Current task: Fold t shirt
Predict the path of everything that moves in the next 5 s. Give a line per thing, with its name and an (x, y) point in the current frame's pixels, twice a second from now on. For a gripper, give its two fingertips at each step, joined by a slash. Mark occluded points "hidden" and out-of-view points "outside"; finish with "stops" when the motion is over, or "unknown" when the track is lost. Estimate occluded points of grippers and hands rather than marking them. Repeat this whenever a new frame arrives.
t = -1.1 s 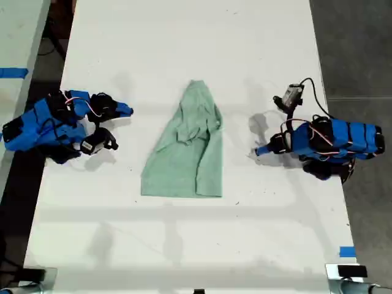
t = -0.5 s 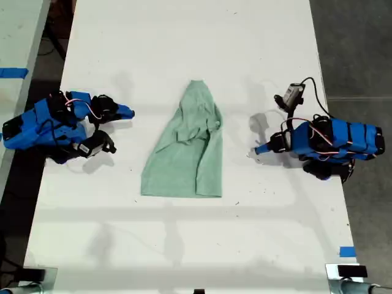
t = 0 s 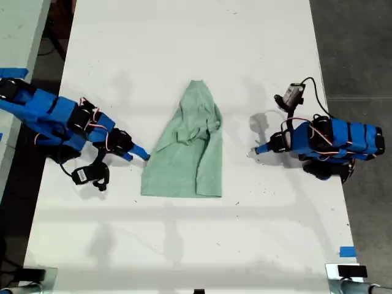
green t-shirt: (188, 148) (188, 148) (188, 148) (186, 148) (187, 147) (191, 146) (194, 145) stops
robot's left gripper: (138, 158)/(129, 158) (141, 166)/(129, 164) (152, 169)/(142, 167) (155, 168)/(155, 168) (164, 167)/(163, 167) (180, 163)/(179, 163) (192, 165)/(190, 165) (192, 163)/(180, 163) (144, 134)/(141, 136) (135, 128)/(135, 128) (136, 120)/(136, 120)

